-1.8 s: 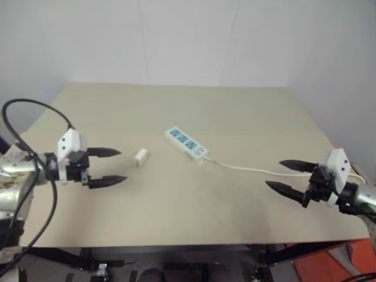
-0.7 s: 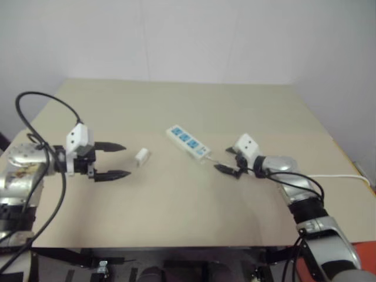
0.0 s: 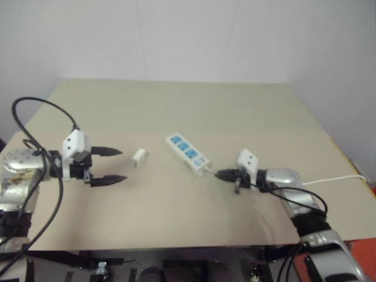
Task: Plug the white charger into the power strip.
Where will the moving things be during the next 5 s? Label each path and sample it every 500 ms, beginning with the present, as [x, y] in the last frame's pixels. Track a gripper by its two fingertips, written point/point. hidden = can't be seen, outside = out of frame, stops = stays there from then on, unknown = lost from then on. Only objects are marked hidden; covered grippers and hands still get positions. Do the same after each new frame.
white power strip with blue sockets: [189, 154] [188, 167] [190, 167] [188, 167] [183, 167] [184, 165] [185, 178] [180, 194] [176, 199] stops
left gripper: [123, 153]/[128, 177] [124, 152]/[129, 176] [125, 151]/[130, 176] [125, 151]/[130, 176] [123, 151]/[129, 175] [128, 124]/[140, 144] [130, 122]/[149, 132] [130, 142]/[152, 147] [130, 152]/[153, 156] [130, 155]/[154, 158] [131, 156]/[148, 159]
right gripper: [216, 173]/[214, 176] [237, 164]/[227, 183] [207, 162]/[192, 175] [204, 168]/[189, 182] [198, 167]/[185, 180] [199, 163]/[187, 177] [201, 173]/[192, 191] [197, 185]/[192, 208] [194, 188]/[190, 213] stops

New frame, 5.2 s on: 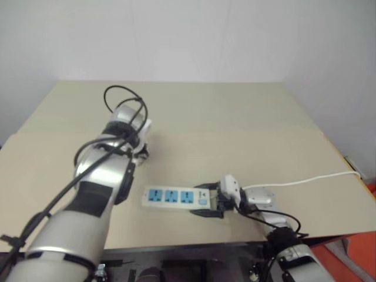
white charger: [137, 159] [146, 138] [163, 105] [161, 124] [166, 146] [180, 168] [190, 185] [193, 192] [192, 192] [187, 194] [186, 194]
left gripper: [132, 157]/[143, 159] [141, 134]/[152, 136] [161, 95]/[171, 98] [164, 112]/[168, 120] [169, 135]/[173, 144] [184, 158]/[187, 168] [195, 176]/[198, 187] [197, 184]/[200, 195] [196, 185]/[199, 196] [190, 186]/[192, 197] [189, 186]/[190, 197]

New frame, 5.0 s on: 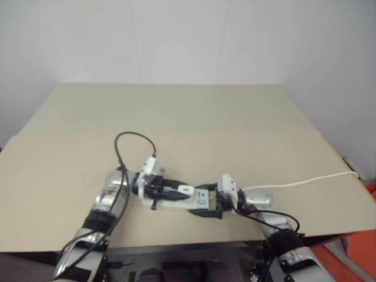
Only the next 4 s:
left gripper: [189, 186]/[190, 197] [188, 188]/[190, 199] [187, 190]/[189, 201] [189, 190]/[190, 201] [189, 189]/[190, 207] [183, 180]/[180, 206] [162, 165]/[159, 191] [148, 162]/[145, 189] [142, 167]/[140, 195]
right gripper: [192, 187]/[188, 211] [192, 188]/[187, 211] [191, 189]/[186, 212] [192, 189]/[187, 213] [192, 189]/[187, 213] [192, 189]/[187, 213] [197, 187]/[193, 212] [225, 182]/[220, 206] [254, 177]/[248, 202]

